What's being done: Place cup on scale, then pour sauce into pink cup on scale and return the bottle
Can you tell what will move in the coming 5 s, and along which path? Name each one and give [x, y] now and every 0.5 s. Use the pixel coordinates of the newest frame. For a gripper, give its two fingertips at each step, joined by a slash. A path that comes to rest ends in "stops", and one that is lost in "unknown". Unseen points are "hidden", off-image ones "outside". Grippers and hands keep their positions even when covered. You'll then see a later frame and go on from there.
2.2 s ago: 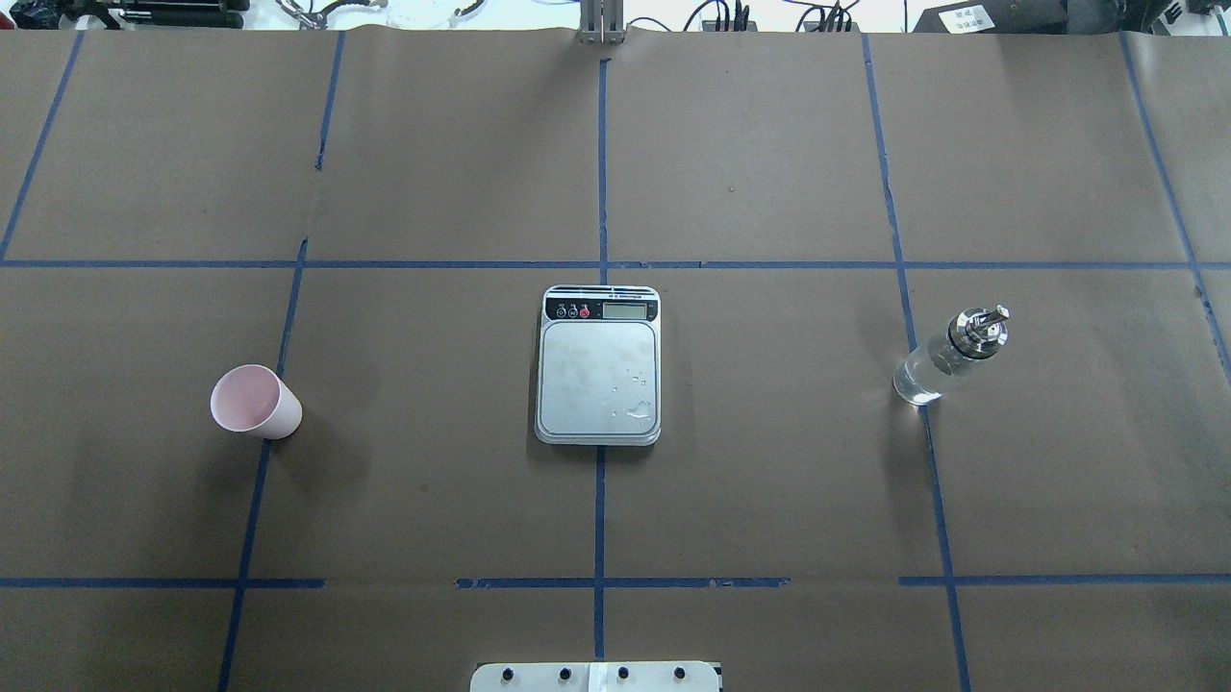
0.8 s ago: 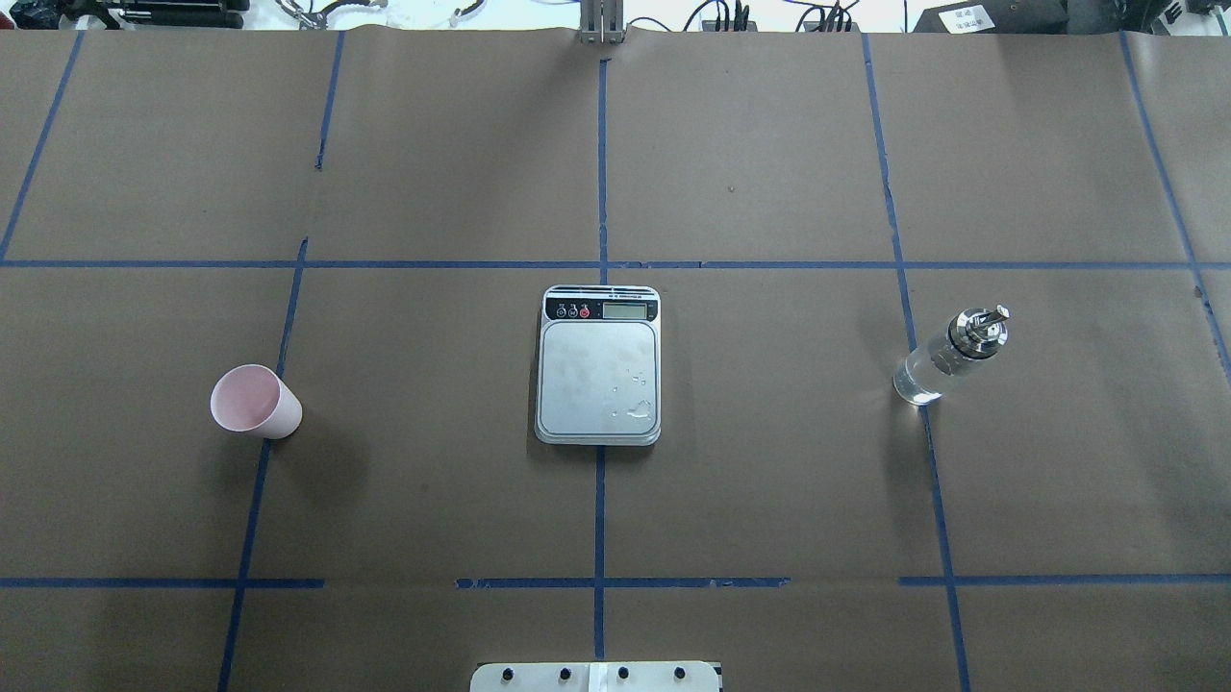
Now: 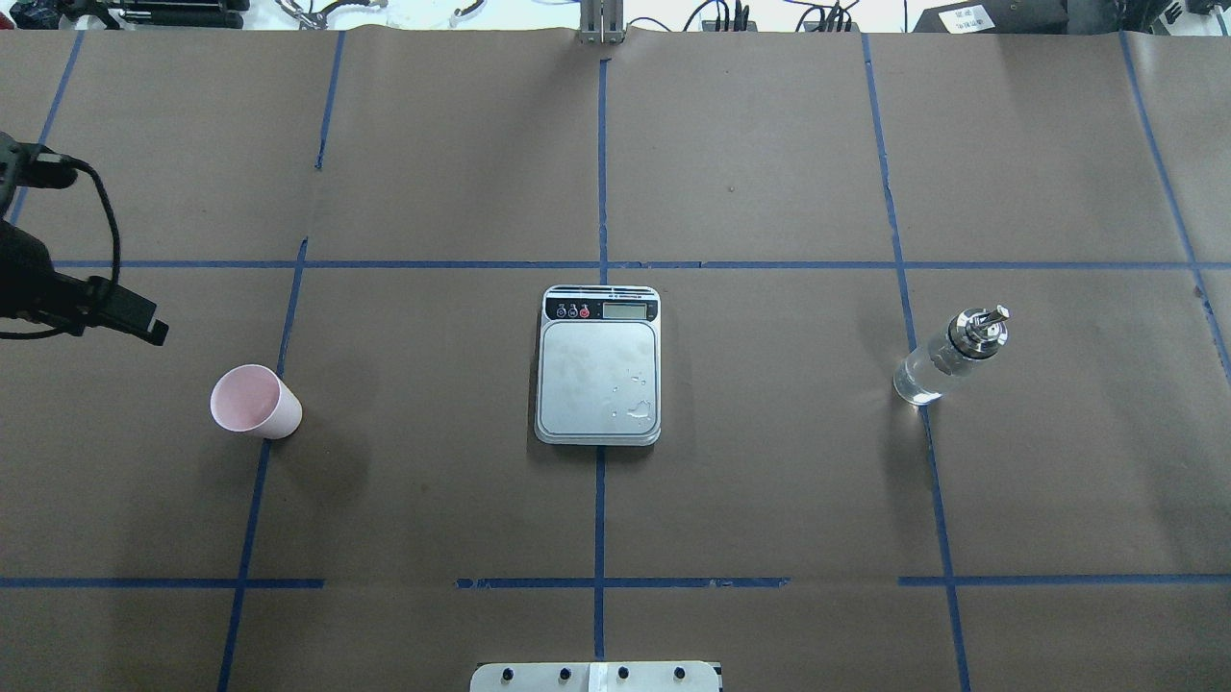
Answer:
pink cup: [256, 402] [256, 402] [256, 402] [260, 401] [295, 391] [450, 334] [551, 313] [585, 324] [594, 333] stops
robot's left gripper: [84, 326]/[159, 336] [149, 364]/[225, 369] [183, 379]/[246, 385] [201, 388]/[248, 393] [249, 389]/[252, 389] [410, 335]/[413, 335] [522, 313]/[524, 312] [549, 324]/[552, 323] [558, 330]/[561, 330] [556, 341]/[570, 339] [545, 331]/[581, 325]

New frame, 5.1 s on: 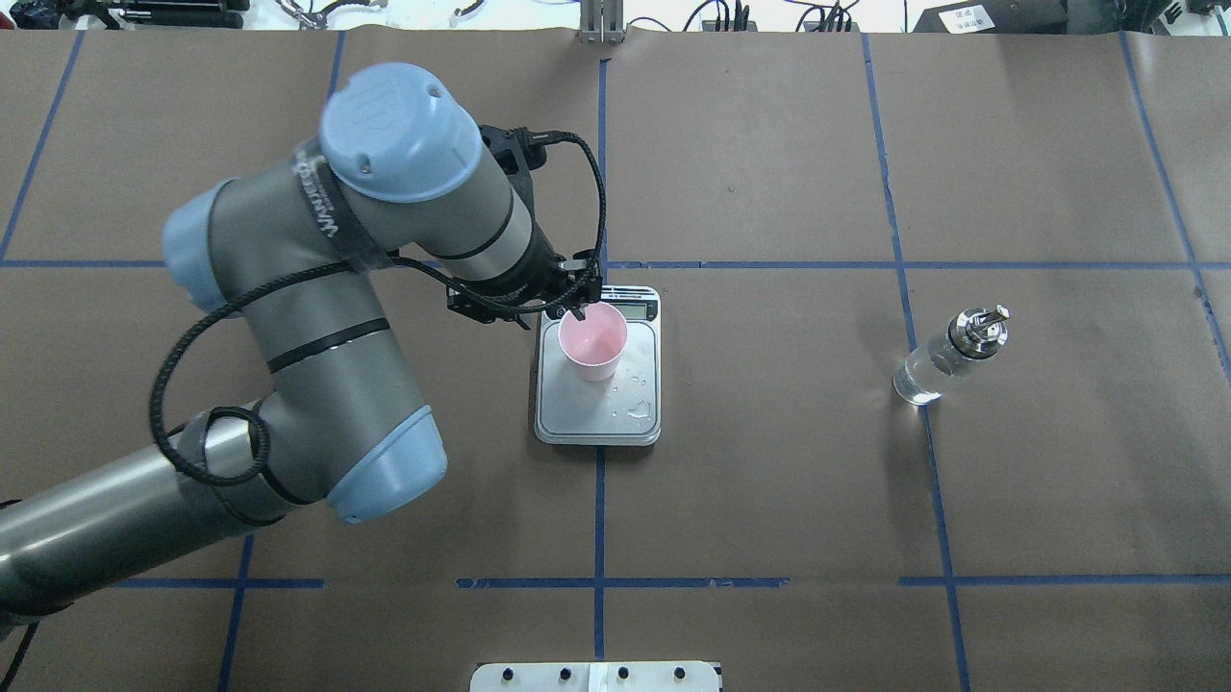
robot's left gripper: [531, 319]/[574, 311] [486, 291]/[539, 280] [484, 287]/[537, 276] [480, 281]/[534, 269] [474, 272]/[529, 259] [469, 268]/[528, 254] [453, 269]/[513, 255] [443, 271]/[502, 256] [318, 247]/[378, 242] [204, 246]/[265, 252] [184, 251]/[245, 258]
robot's right gripper: outside [1143, 300]/[1197, 293] [1019, 367]/[1076, 358] [958, 418]/[1017, 405] [929, 404]/[995, 394] [923, 392]/[994, 384] [920, 392]/[993, 387] [906, 380]/[978, 376] [900, 378]/[973, 374] [897, 376]/[969, 373] [891, 370]/[962, 369]

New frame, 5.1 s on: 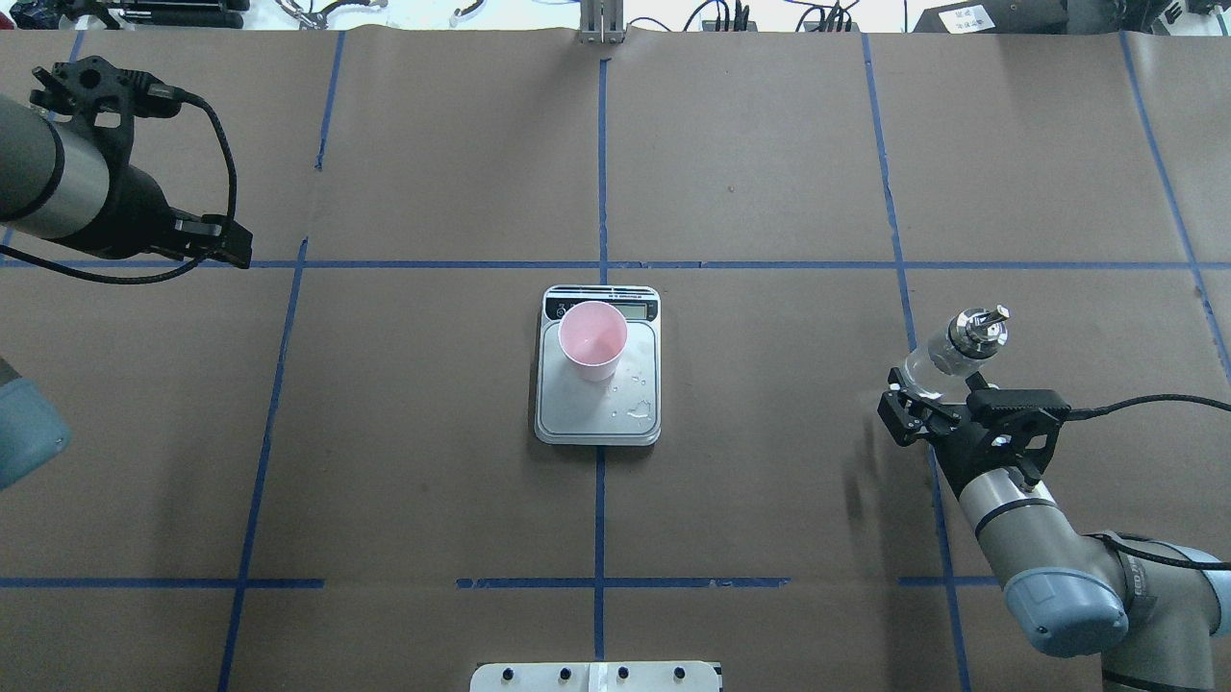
clear glass bottle with metal spout: [948, 358] [948, 358] [948, 357] [951, 352] [946, 337] [892, 325] [822, 309] [767, 294] [758, 292] [740, 284] [733, 283]
robot's left gripper: [184, 251]/[245, 258] [184, 252]/[245, 259] [186, 252]/[246, 260] [185, 251]/[246, 259] [183, 250]/[244, 258] [171, 255]/[232, 265] [167, 258]/[223, 268] stops
robot's right gripper: [892, 369]/[963, 369] [894, 363]/[965, 364] [896, 353]/[964, 355] [902, 343]/[950, 345] [900, 329]/[950, 328] [855, 316]/[907, 310] [772, 306]/[827, 296] [739, 308]/[794, 296] [745, 304]/[796, 283] [734, 279]/[777, 251] [737, 285]/[775, 255]

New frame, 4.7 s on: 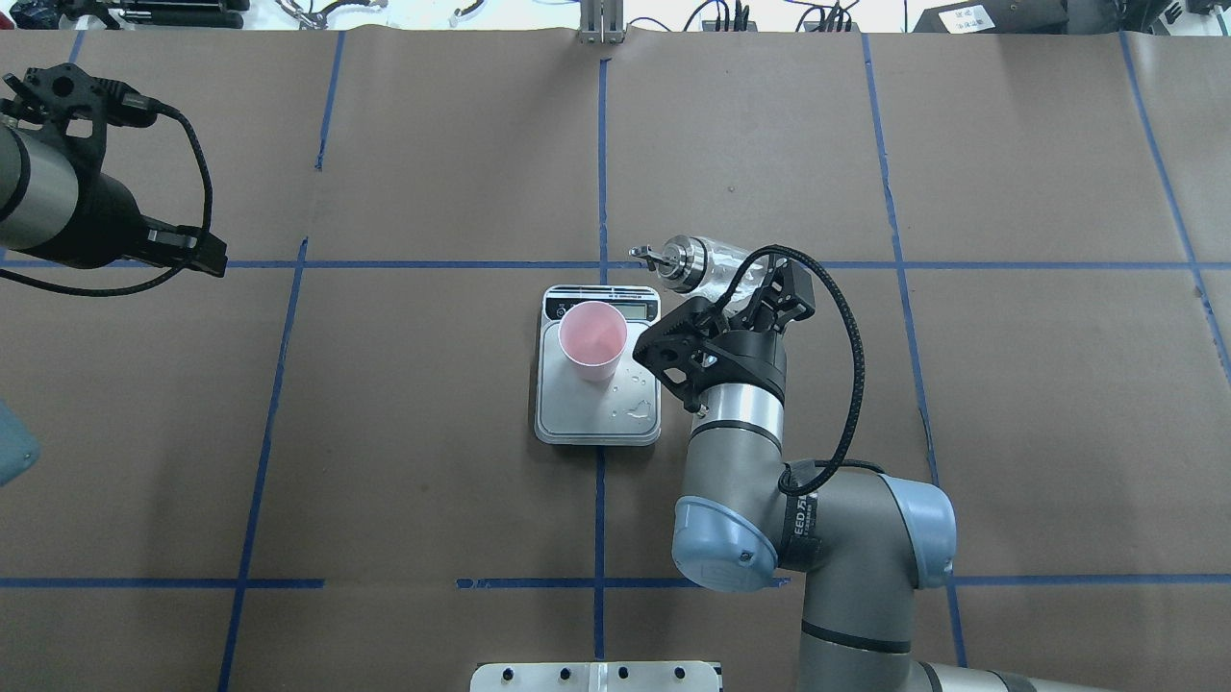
robot's left gripper: [163, 257]/[220, 266] [161, 259]/[219, 268] [132, 253]/[192, 269] [92, 246]/[153, 267] [85, 249]/[146, 270] [86, 250]/[148, 271] stops
robot's right gripper: [734, 280]/[775, 251] [738, 287]/[774, 256] [747, 296]/[776, 264] [749, 303]/[770, 269] [751, 296]/[765, 261] [757, 285]/[767, 249] [761, 279]/[767, 243] [764, 272]/[766, 236] [767, 270]/[763, 234] stops

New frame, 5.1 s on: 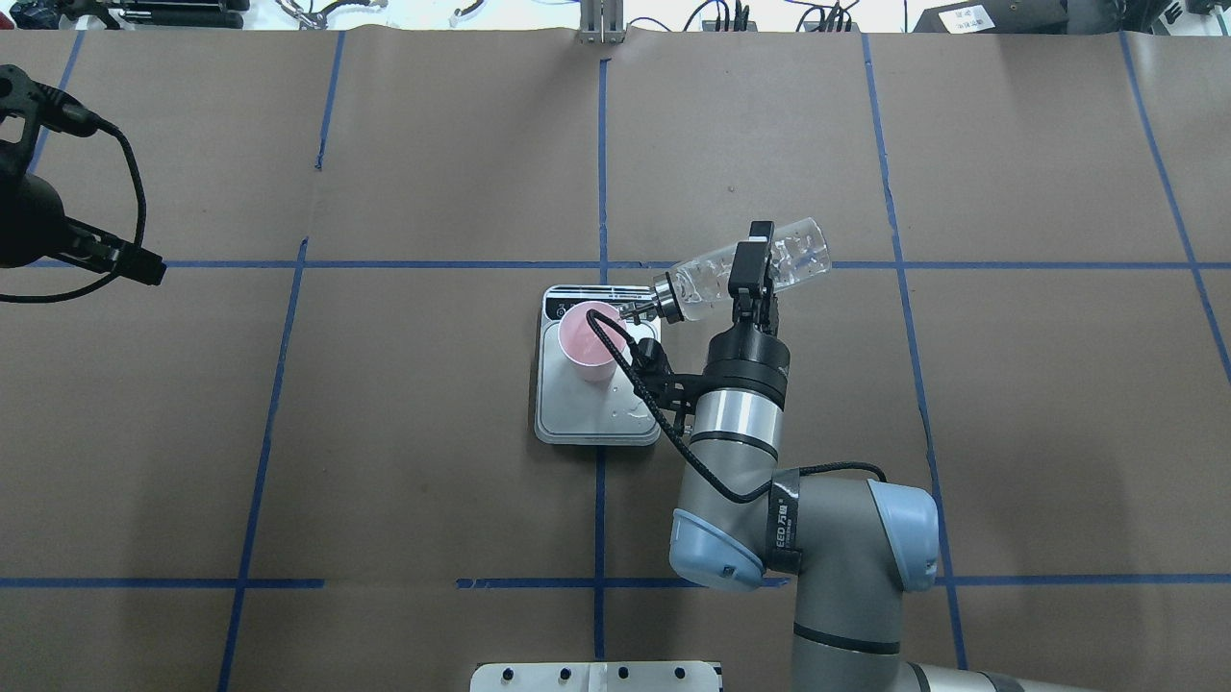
clear glass bottle with metal spout: [739, 273] [748, 269] [752, 279] [746, 290] [749, 294] [816, 303] [901, 316] [924, 326] stops
robot's right gripper: [767, 261]/[761, 224] [771, 259]/[771, 221] [768, 273]/[787, 237] [747, 291]/[786, 264] [726, 299]/[779, 287] [772, 301]/[824, 306] [860, 315]/[909, 322] [877, 324]/[926, 331] stops

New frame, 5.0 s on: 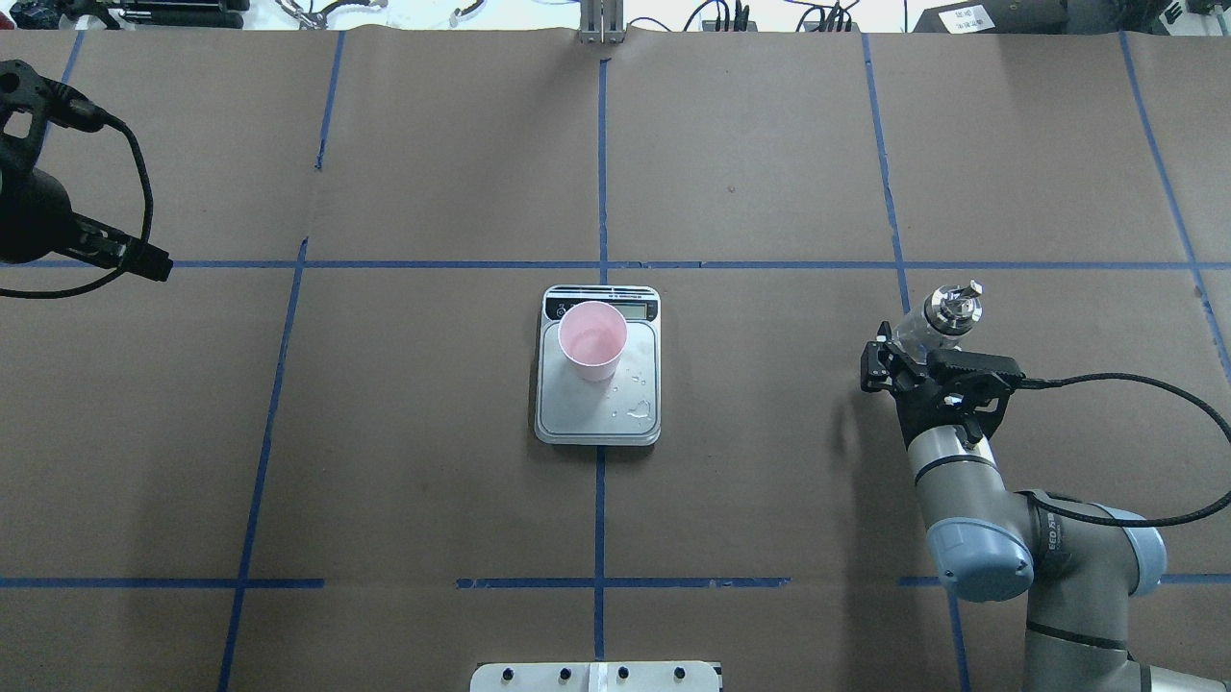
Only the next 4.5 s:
robot's left gripper: [101, 248]/[164, 270] [101, 248]/[163, 270] [100, 247]/[163, 269] [99, 248]/[162, 269] [99, 249]/[162, 270] [103, 250]/[166, 271] [122, 251]/[185, 268] [134, 247]/[197, 263] [127, 243]/[189, 262] outside/[54, 206]
robot's right gripper: [882, 324]/[931, 330] [873, 324]/[933, 331] [865, 328]/[935, 336] [867, 359]/[938, 363] [913, 383]/[986, 386] [977, 404]/[1049, 400] [1021, 392]/[1095, 383] [1094, 344]/[1168, 329] [1187, 284]/outside outside

